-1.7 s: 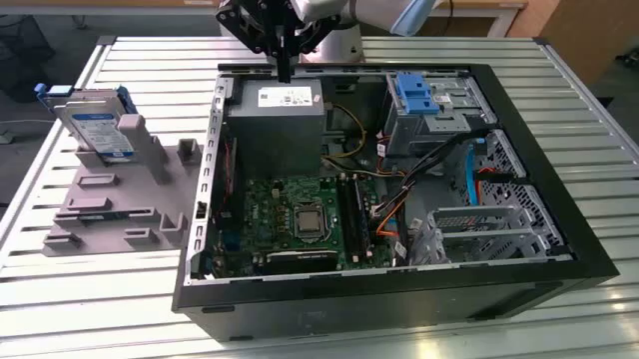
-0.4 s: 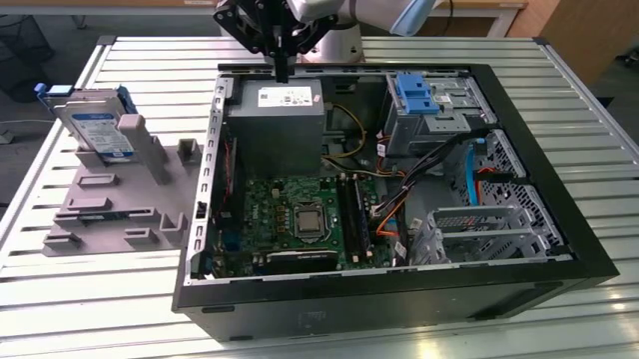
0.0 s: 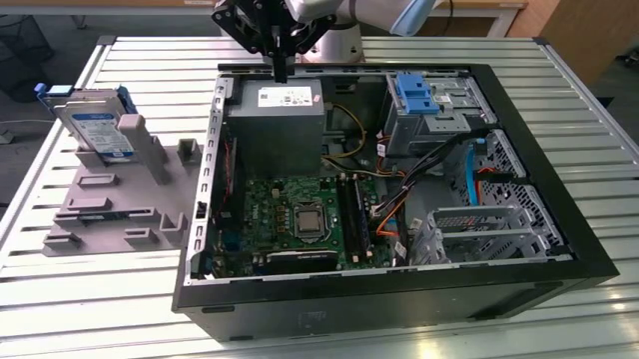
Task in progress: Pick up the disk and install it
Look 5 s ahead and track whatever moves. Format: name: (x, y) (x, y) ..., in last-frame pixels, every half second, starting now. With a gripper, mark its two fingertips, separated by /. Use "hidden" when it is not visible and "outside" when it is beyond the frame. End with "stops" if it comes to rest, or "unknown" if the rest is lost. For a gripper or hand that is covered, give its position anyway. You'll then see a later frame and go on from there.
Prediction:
gripper: (285, 81)/(284, 81) (282, 81)/(282, 81) (280, 81)/(279, 81) (277, 81)/(276, 81) (275, 80)/(275, 80) (275, 79)/(274, 79) (273, 76)/(272, 76) (268, 76)/(267, 76) (264, 76)/(264, 76) (262, 75)/(261, 75) (259, 74)/(259, 74)

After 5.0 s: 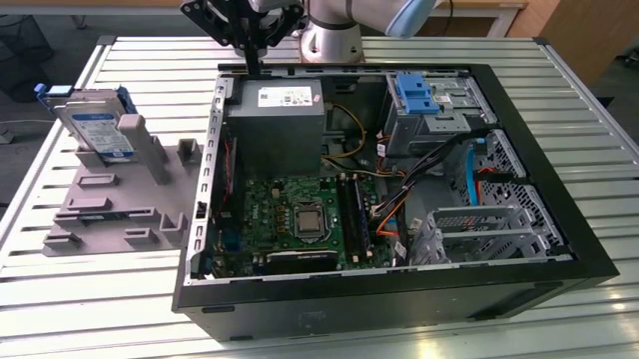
gripper: (259, 74)/(259, 74) (255, 73)/(255, 73) (252, 72)/(251, 72) (248, 71)/(247, 71) (247, 71)/(246, 71) (247, 71)/(246, 71) (245, 71)/(244, 71) (242, 71)/(241, 71) (239, 71)/(239, 71) stops

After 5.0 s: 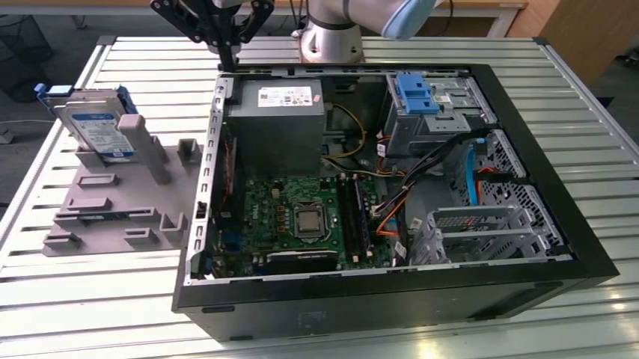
gripper: (235, 70)/(235, 70) (232, 70)/(232, 70) (228, 70)/(228, 70) (225, 69)/(225, 69) (223, 69)/(223, 69) (220, 69)/(219, 69) (217, 69)/(216, 69) (213, 69)/(213, 69) (210, 69)/(209, 69) (206, 70)/(206, 70) (203, 70)/(202, 70)

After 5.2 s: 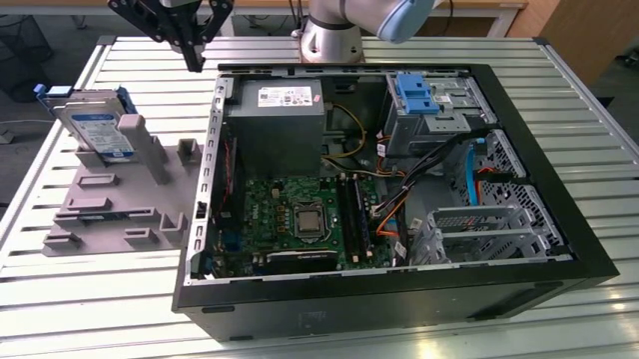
gripper: (202, 70)/(201, 70) (198, 70)/(198, 70) (195, 70)/(194, 70) (191, 71)/(191, 71) (188, 71)/(188, 71) (185, 71)/(184, 71) (182, 72)/(181, 72) (179, 72)/(178, 72) (176, 72)/(175, 72) (173, 73)/(173, 73) (171, 73)/(170, 73)

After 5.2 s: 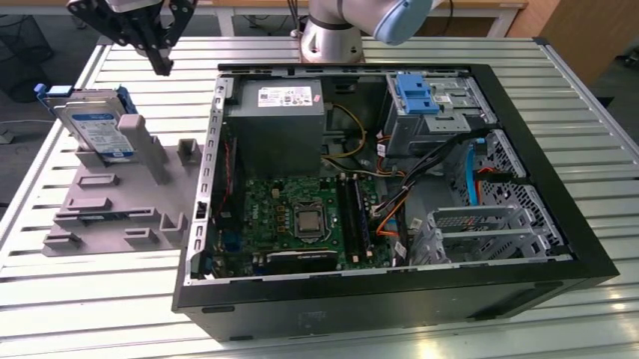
gripper: (170, 73)/(169, 73) (167, 73)/(167, 73) (165, 74)/(164, 74) (162, 74)/(162, 74) (160, 74)/(159, 74) (158, 75)/(157, 75) (155, 75)/(155, 75) (153, 75)/(153, 75) (151, 76)/(151, 76) stops

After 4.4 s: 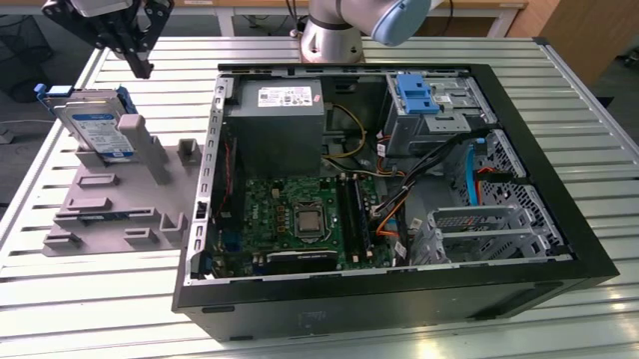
gripper: (150, 76)/(149, 76) (148, 76)/(147, 76) (146, 76)/(146, 76) (144, 77)/(144, 77) (142, 77)/(142, 77) (141, 77)/(140, 77) (138, 77)/(138, 77) (136, 78)/(135, 78) (133, 78)/(133, 78) stops

